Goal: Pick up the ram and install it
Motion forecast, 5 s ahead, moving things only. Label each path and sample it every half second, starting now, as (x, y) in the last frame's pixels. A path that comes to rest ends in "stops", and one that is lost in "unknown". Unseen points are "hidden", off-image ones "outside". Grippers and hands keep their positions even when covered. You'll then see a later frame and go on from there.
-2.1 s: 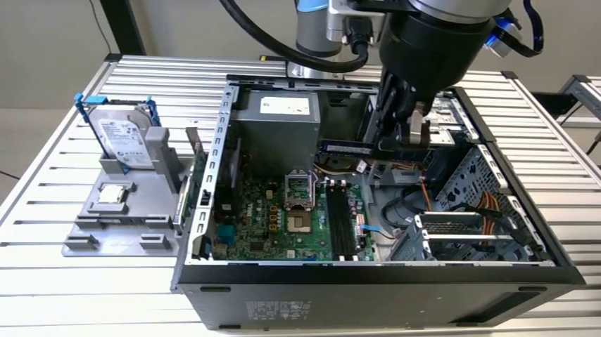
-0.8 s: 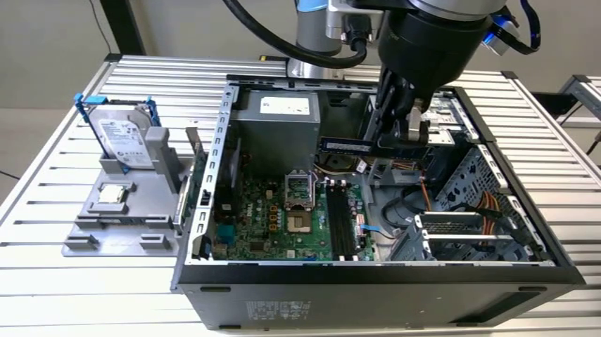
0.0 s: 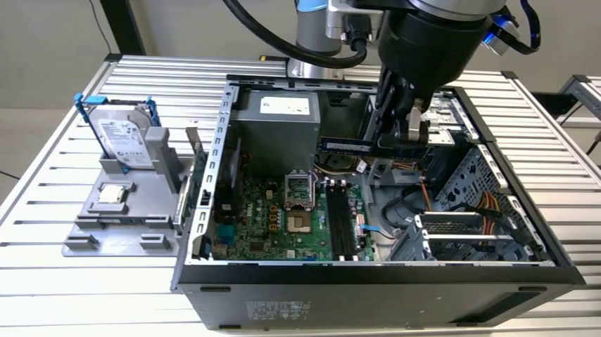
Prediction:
RAM stick: (375, 149) (375, 145) (376, 143) (377, 141) stops

